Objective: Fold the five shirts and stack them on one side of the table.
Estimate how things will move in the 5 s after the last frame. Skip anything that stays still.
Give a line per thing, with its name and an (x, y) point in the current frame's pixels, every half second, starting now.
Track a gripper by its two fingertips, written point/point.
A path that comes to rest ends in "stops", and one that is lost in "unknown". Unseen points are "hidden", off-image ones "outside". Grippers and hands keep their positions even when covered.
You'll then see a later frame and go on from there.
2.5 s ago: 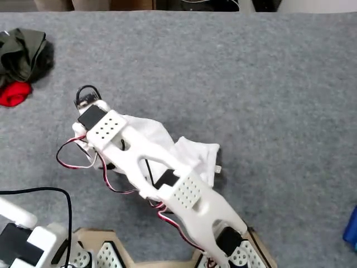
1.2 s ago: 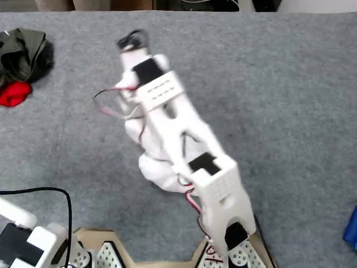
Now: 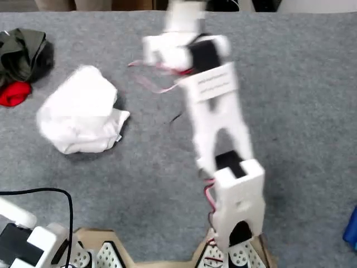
white printed shirt: (81, 112) (83, 112) (83, 112) (83, 112) (83, 112) (83, 112) (85, 111) (114, 97) (166, 82) (183, 87) (185, 87)
right gripper: (162, 66)/(175, 66) (176, 80)/(192, 82) (95, 122)/(109, 116) (98, 125)/(109, 120) (102, 125)/(108, 122) (102, 117)/(106, 115) (110, 99)/(114, 98) (151, 63)/(155, 62) (202, 26)/(207, 26) (224, 36)/(230, 37) (260, 63)/(270, 66)

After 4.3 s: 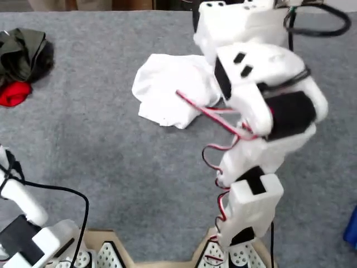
white printed shirt: (182, 88) (184, 87) (186, 87) (186, 87) (186, 87) (186, 86) (185, 87) (185, 88) (185, 88) (180, 87) (148, 85)
left gripper: outside outside (167, 133)/(156, 127) (176, 118)/(168, 114) (184, 103)/(180, 102) (170, 87)/(167, 86) (126, 70)/(123, 71) (173, 89)/(156, 88) (173, 101)/(165, 100) (151, 93)/(147, 93) (100, 69)/(94, 70)
right gripper: (209, 25)/(214, 25) (246, 52)/(254, 54) (282, 80)/(293, 83) (282, 82)/(293, 85) (282, 83)/(292, 86) (282, 83)/(292, 86) (282, 83)/(292, 86) (282, 83)/(292, 86) (282, 83)/(292, 86) (282, 83)/(292, 86) (267, 86)/(278, 87)

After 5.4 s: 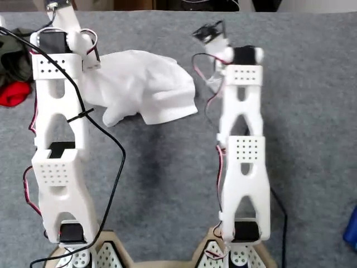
white printed shirt: (137, 87) (138, 89) (138, 89) (138, 89) (138, 89) (141, 89) (139, 86) (142, 84) (167, 94) (182, 102) (182, 97)
left gripper: (95, 68)/(81, 71) (93, 80)/(84, 82) (93, 81)/(84, 82) (93, 81)/(84, 82) (93, 81)/(84, 82) (96, 82)/(88, 83) (94, 85)/(86, 86) (88, 88)/(74, 93) (88, 95)/(67, 103) (100, 114)/(78, 118) (126, 127)/(104, 127)
right gripper: (213, 93)/(225, 88) (192, 106)/(206, 102) (191, 103)/(205, 99) (190, 104)/(201, 103) (190, 108)/(197, 108) (198, 101)/(203, 101) (204, 77)/(208, 78) (204, 36)/(209, 37) (196, 13)/(202, 12) (180, 4)/(186, 3) (182, 13)/(188, 13)

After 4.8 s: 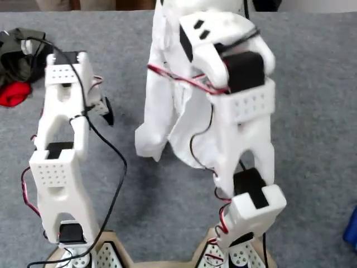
white printed shirt: (181, 99) (184, 96) (189, 104) (187, 107) (176, 104) (165, 101) stops
left gripper: (111, 125)/(89, 126) (147, 132)/(126, 129) (176, 139)/(159, 133) (160, 126)/(152, 124) (127, 99)/(123, 99) (111, 79)/(102, 80) (130, 76)/(111, 81) (155, 76)/(133, 83) (157, 80)/(141, 82) (141, 78)/(128, 77) (125, 75)/(115, 71)
right gripper: (166, 6)/(172, 4) (206, 25)/(210, 25) (233, 42)/(237, 43) (230, 53)/(235, 54) (229, 55)/(234, 56) (226, 58)/(230, 59) (220, 60)/(224, 61) stops

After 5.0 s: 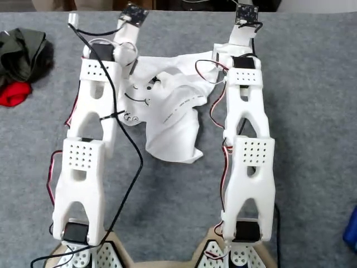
white printed shirt: (163, 102) (160, 97) (156, 93) (153, 89) stops
left gripper: (125, 75)/(115, 71) (126, 79)/(117, 75) (127, 83)/(118, 78) (127, 81)/(118, 76) (132, 79)/(120, 74) (134, 82)/(120, 76) (120, 76)/(115, 74) (110, 74)/(103, 72) (107, 77)/(95, 75) (105, 85)/(93, 82) (104, 80)/(92, 79)

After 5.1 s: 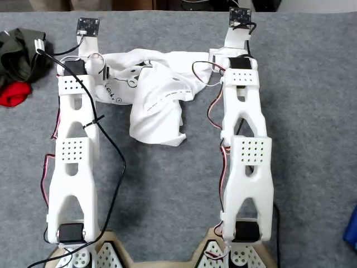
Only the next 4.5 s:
white printed shirt: (151, 89) (150, 89) (147, 79) (153, 87) (172, 122) (184, 154) (170, 172) (156, 189) (148, 200) (148, 200)
left gripper: (104, 79)/(92, 79) (88, 76)/(84, 76) (74, 57)/(70, 58) (63, 62)/(58, 62) (54, 100)/(50, 100) (50, 131)/(45, 130) (62, 131)/(57, 131) (74, 131)/(69, 131) (82, 132)/(77, 132) (84, 133)/(79, 134)
right gripper: (215, 63)/(220, 64) (216, 61)/(220, 63) (213, 28)/(218, 29) (236, 18)/(241, 19) (295, 44)/(302, 44) (333, 72)/(341, 71) (286, 109)/(293, 108) (238, 145)/(244, 144) (209, 172)/(215, 170) (208, 183)/(214, 181)

